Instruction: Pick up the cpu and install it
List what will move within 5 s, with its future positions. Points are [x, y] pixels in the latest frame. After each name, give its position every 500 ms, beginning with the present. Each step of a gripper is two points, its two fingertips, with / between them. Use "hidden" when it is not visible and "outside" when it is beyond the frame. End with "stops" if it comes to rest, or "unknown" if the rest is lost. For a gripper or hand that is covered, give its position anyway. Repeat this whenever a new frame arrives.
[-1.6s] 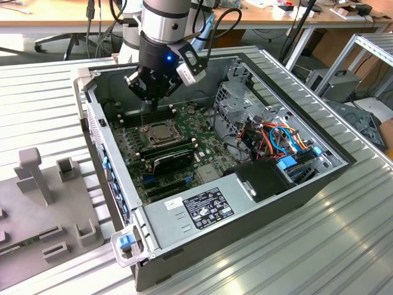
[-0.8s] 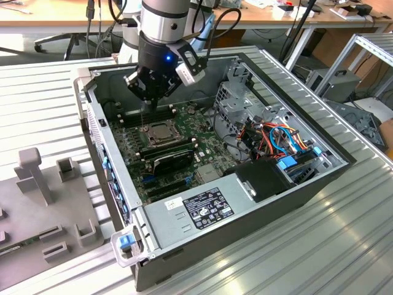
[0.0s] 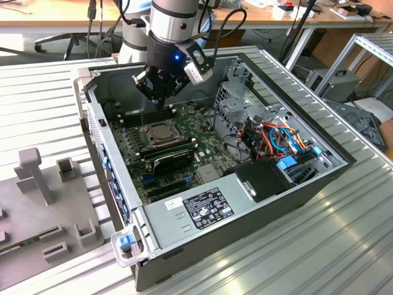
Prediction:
gripper: [160, 109]/[160, 109] [162, 112]/[162, 112] [168, 119]/[168, 119] [168, 122]/[168, 122] [168, 122]/[168, 123] [166, 122]/[166, 122] [166, 122]/[166, 122] [166, 122]/[166, 122] [166, 122]/[166, 122] [163, 123]/[163, 123] [162, 122]/[162, 122]

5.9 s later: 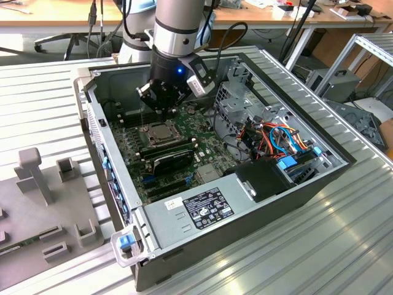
gripper: [162, 118]/[162, 118] [158, 119]/[158, 119] [151, 121]/[151, 121] [145, 122]/[144, 122] [143, 120]/[143, 120] [141, 118]/[141, 118] [140, 116]/[140, 116] [138, 113]/[138, 113] [136, 109]/[136, 109] stops

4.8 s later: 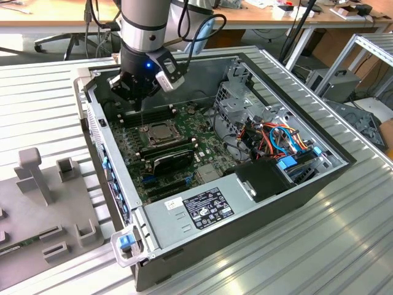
thin metal CPU socket lever: [142, 118] [143, 118] [145, 118] [148, 118] [149, 118] stops
gripper: [137, 107]/[137, 107] [139, 106]/[139, 106] [143, 105]/[143, 105] [145, 104]/[145, 104] [144, 102]/[144, 102] [145, 105]/[145, 105] [147, 107]/[147, 107] [147, 107]/[147, 107] [149, 108]/[148, 108] stops

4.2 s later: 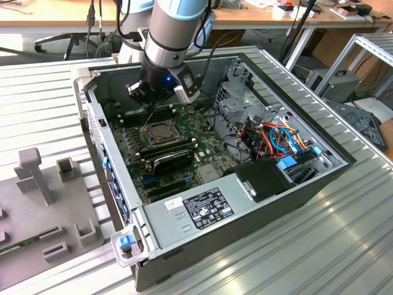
gripper: [150, 109]/[150, 109] [151, 109]/[150, 109] [152, 110]/[151, 110] [154, 111]/[154, 111] [157, 111]/[157, 111] [158, 112]/[157, 112] [159, 112]/[159, 112] [159, 111]/[159, 111] [154, 112]/[154, 112] [151, 113]/[151, 113] [151, 110]/[151, 110]

